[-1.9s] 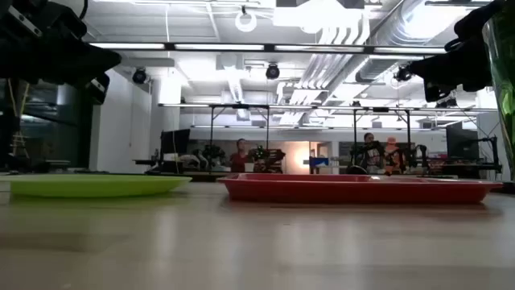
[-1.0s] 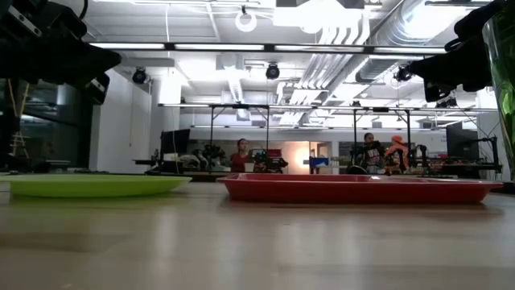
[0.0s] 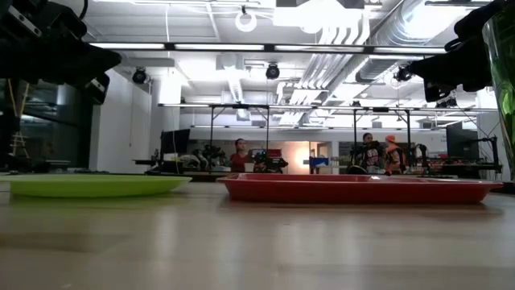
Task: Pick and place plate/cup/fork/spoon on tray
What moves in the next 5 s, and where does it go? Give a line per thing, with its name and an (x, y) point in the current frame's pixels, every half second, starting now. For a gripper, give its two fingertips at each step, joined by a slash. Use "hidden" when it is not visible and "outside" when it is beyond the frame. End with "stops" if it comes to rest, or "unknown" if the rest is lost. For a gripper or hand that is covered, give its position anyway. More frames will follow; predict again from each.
red tray: (359, 188) (359, 188) (359, 188) (359, 188) (359, 188) (359, 188) (359, 188) (347, 189) (334, 190) stops
robot's right gripper: (411, 70)/(411, 70) (411, 70)/(411, 70) (407, 71)/(407, 71) (415, 1)/(415, 1) (362, 80)/(362, 80) (396, 156)/(396, 156) (391, 177)/(391, 177) (360, 178)/(360, 178) (329, 173)/(329, 173) (338, 151)/(338, 151) (436, 172)/(436, 172)

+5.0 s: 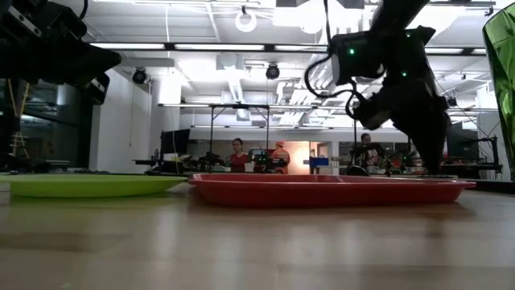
red tray: (331, 190) (351, 174) (359, 192) (359, 192) (359, 192) (356, 192) (344, 194) (337, 195) (336, 195) (336, 194) (323, 192)
lime green plate: (89, 185) (89, 185) (89, 185) (89, 185) (89, 185) (89, 185) (65, 182) (52, 180) stops
robot's right gripper: (436, 172)/(436, 172) (466, 189)/(466, 189) (412, 180)/(412, 180) (335, 151)/(335, 151) (323, 168)/(323, 168) (326, 178)/(326, 178) (296, 177)/(296, 177) (280, 162)/(280, 162) (397, 162)/(397, 162) (452, 180)/(452, 180) (394, 168)/(394, 168)

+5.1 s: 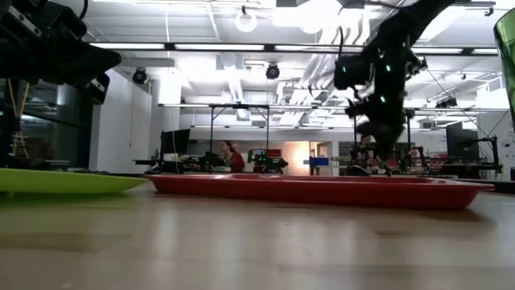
red tray: (320, 191) (320, 191) (329, 191) (338, 190) (343, 189) (345, 188) stops
robot's right gripper: (383, 157)/(383, 157) (430, 187)/(430, 187) (412, 171)/(412, 171) (413, 177)/(413, 177) (412, 190)/(412, 190) (397, 184)/(397, 184) (388, 170)/(388, 170) (354, 93)/(354, 93) (357, 10)/(356, 30) outside/(443, 4) outside/(504, 0)

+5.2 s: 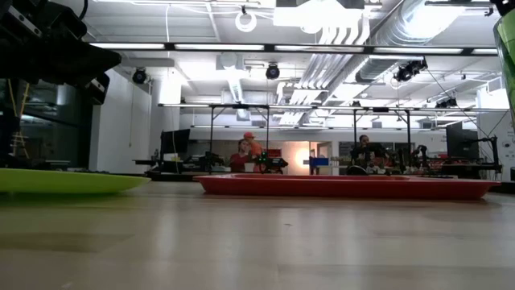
green translucent cup: (512, 82) (512, 82) (512, 82) (512, 82) (512, 82) (392, 51) (348, 109) (368, 131) (378, 146) stops
robot's right gripper: outside outside outside outside outside (416, 23)/(416, 24) (361, 83)/(361, 83) (382, 108)/(382, 108) (389, 129)/(389, 129) (391, 125)/(391, 125) (390, 124)/(395, 125)

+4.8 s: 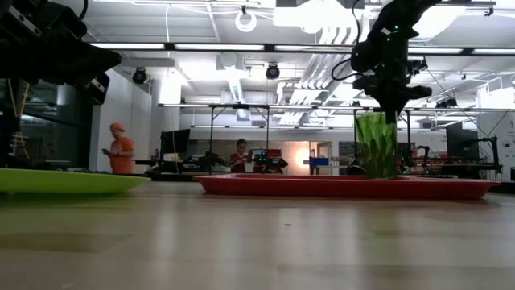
robot's left gripper: (120, 60)/(120, 60) (120, 60)/(120, 60) (120, 60)/(120, 60) (120, 60)/(120, 60) (120, 60)/(120, 60) (120, 60)/(120, 60) (120, 60)/(120, 60) (120, 60)/(120, 60) (122, 20)/(122, 20) (139, 49)/(138, 39) (135, 130)/(130, 117)
robot's right gripper: (390, 124)/(392, 124) (388, 124)/(398, 125) (393, 124)/(404, 124) (393, 124)/(403, 124) (392, 102)/(402, 104) (371, 27)/(377, 38) outside outside outside outside outside

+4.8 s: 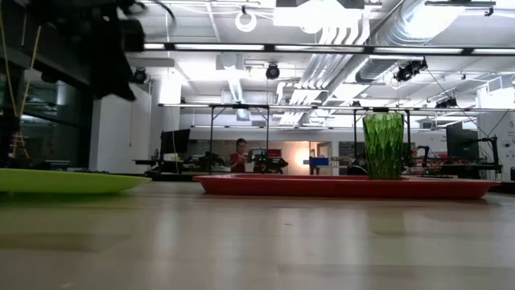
lime green plate: (54, 181) (54, 181) (54, 181) (54, 183) (92, 172) (179, 144) (254, 125) (292, 148) (288, 165) (281, 179) (281, 179)
robot's left gripper: (133, 101)/(133, 85) (152, 153)/(138, 146) (137, 187)/(118, 181) (122, 190)/(112, 186) (148, 161)/(148, 161) (187, 91)/(187, 91) (232, 83)/(232, 83) (255, 133)/(255, 133) (249, 152)/(249, 151) (242, 155)/(248, 152) (243, 98)/(250, 86)

